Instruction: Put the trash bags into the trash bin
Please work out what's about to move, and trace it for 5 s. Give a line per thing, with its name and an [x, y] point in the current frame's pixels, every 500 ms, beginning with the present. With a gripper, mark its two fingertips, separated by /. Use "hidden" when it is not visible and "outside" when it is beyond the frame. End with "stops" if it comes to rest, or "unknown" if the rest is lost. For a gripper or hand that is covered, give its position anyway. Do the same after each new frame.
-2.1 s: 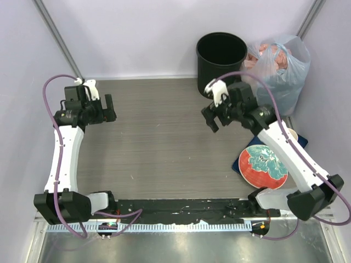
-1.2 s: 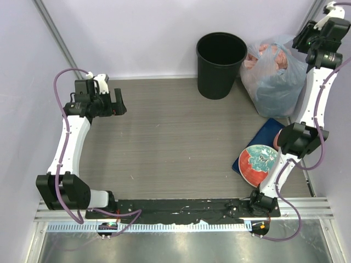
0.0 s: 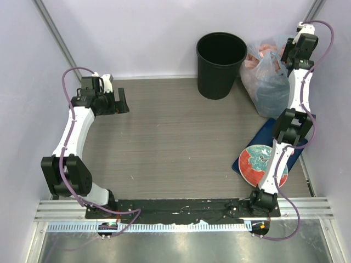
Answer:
pink plastic bag: [274, 57] [275, 57] [282, 47] [297, 26] [258, 13] [193, 54] [175, 83] [165, 97] [160, 97] [151, 90] [152, 84]
robot's left gripper: [111, 111]/[129, 110] [111, 112]/[129, 110] [111, 111]/[129, 109] [111, 111]/[129, 109] [114, 99]/[131, 99] [139, 86]/[153, 100] [149, 101]/[162, 115] [142, 99]/[159, 114] [155, 108]/[155, 109] [143, 97]/[143, 97] [146, 95]/[146, 95]
robot's right gripper: [285, 55]/[293, 56] [283, 60]/[285, 60] [298, 43]/[298, 43] [319, 17]/[319, 17] outside [202, 49]/[202, 49] [175, 79]/[175, 79] [174, 82]/[174, 82] [172, 85]/[172, 85] [174, 97]/[184, 95] [159, 107]/[166, 105]

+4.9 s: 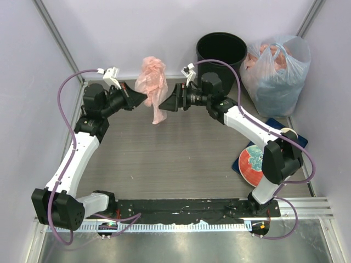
pink plastic bag: [152, 84] [151, 86] [153, 94] [156, 102] [154, 84] [158, 97] [154, 34] [143, 79] [137, 89] [151, 97] [148, 76]
robot's left gripper: [146, 95]/[146, 95] [146, 96]/[146, 96] [127, 101]/[128, 101] [123, 118]/[123, 118] [122, 90]/[122, 90] [138, 146]/[138, 146] [127, 80]/[127, 80] [125, 72]/[125, 72] [135, 126]/[135, 126] [127, 85]/[127, 85] [135, 125]/[135, 125]
robot's right gripper: [160, 107]/[167, 105] [154, 109]/[159, 108] [181, 109]/[181, 109] [191, 111]/[191, 111] [190, 93]/[190, 93] [183, 131]/[183, 131] [179, 75]/[179, 75] [176, 89]/[176, 89] [174, 109]/[174, 109] [168, 82]/[168, 82] [162, 120]/[162, 120]

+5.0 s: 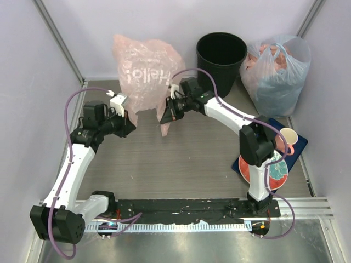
pink plastic bag: [148, 75] [143, 101] [137, 101] [135, 101] [133, 100] [133, 100] [132, 99] [132, 98] [131, 97] [128, 93] [126, 91]
black trash bin: [220, 65] [220, 65] [220, 65] [220, 65] [220, 65] [220, 65] [220, 65] [220, 66] [218, 78] [180, 112] [173, 122]
robot's left gripper: [135, 126]/[135, 127] [141, 135]/[141, 135] [138, 137]/[146, 139] [133, 135]/[145, 137] [137, 135]/[137, 135] [121, 132]/[122, 132] [118, 129]/[119, 129] [119, 129]/[119, 129] [117, 123]/[117, 123] [115, 120]/[115, 120] [112, 116]/[112, 116]
robot's right gripper: [162, 122]/[162, 122] [154, 115]/[154, 115] [147, 124]/[147, 124] [141, 129]/[141, 129] [137, 130]/[139, 130] [156, 101]/[167, 95] [202, 72]/[214, 58] [214, 76]/[219, 70] [207, 85]/[208, 84] [175, 122]/[175, 121] [170, 138]/[170, 134]

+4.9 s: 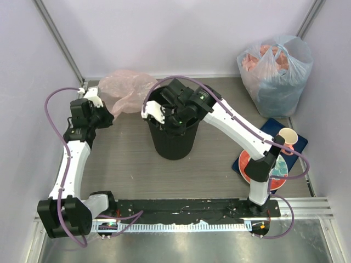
pink plastic bag: [126, 91] [122, 87] [122, 76] [113, 82] [110, 95] [128, 68] [150, 55] [146, 53] [136, 48] [139, 44] [164, 69]
robot's left gripper: [112, 116]/[113, 116] [105, 92]/[105, 92] [108, 57]/[108, 57] [119, 67]/[120, 67] [119, 62]/[128, 77] [65, 44]/[89, 44] [69, 90]/[87, 80] [111, 92]/[123, 93] [126, 66]/[135, 73] [125, 52]/[126, 52] [152, 68]/[152, 68]
robot's right gripper: [170, 136]/[170, 134] [161, 128]/[165, 111] [147, 85]/[156, 64] [130, 74]/[138, 48] [126, 62]/[126, 62] [157, 33]/[157, 33] [166, 26]/[167, 26] [166, 17]/[166, 17] [163, 14]/[163, 14] [160, 28]/[161, 28] [192, 58]/[192, 58]

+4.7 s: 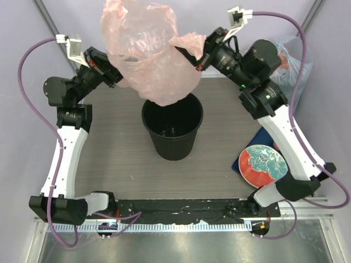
pink plastic bag: [151, 55] [177, 82] [179, 95] [172, 100] [165, 104] [165, 106] [167, 108] [167, 109] [167, 110] [166, 111] [164, 112]
robot's left gripper: [137, 57]/[137, 57] [167, 81]/[167, 81] [170, 105]/[170, 105] [142, 101]/[148, 106] [144, 107]/[149, 115] [146, 104]/[151, 113] [143, 91]/[149, 99] [154, 98]/[157, 102] [155, 100]/[157, 104] [154, 101]/[158, 106] [145, 99]/[151, 103]
robot's right gripper: [177, 44]/[177, 44] [192, 73]/[192, 73] [195, 74]/[195, 74] [185, 77]/[185, 77] [156, 88]/[156, 88] [173, 97]/[173, 97] [182, 95]/[189, 92] [187, 97]/[190, 95] [175, 117]/[177, 115] [177, 105]/[186, 96] [152, 115]/[162, 105]

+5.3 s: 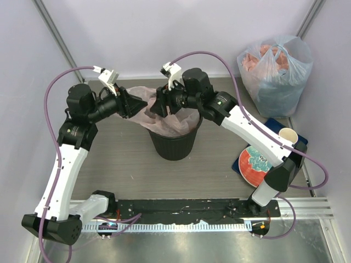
pink plastic bag: [163, 112] [164, 113] [165, 116] [168, 117] [166, 122] [168, 119] [169, 117] [170, 117] [170, 117] [171, 117] [173, 119]
robot's left gripper: [142, 99]/[147, 102] [141, 112]/[144, 114] [142, 125]/[146, 131] [143, 134]/[145, 139] [141, 146]/[141, 146] [140, 128]/[144, 140] [170, 127]/[173, 141] [177, 139]/[177, 139] [170, 125]/[176, 140] [177, 136]/[178, 136] [180, 152]/[180, 152]
robot's right gripper: [152, 109]/[160, 103] [182, 89]/[182, 88] [214, 114]/[214, 114] [217, 126]/[217, 126] [217, 128]/[217, 128] [213, 124]/[213, 124] [212, 123]/[212, 123] [215, 118]/[215, 118] [216, 120]/[216, 120] [218, 119]/[218, 119] [220, 116]/[220, 116]

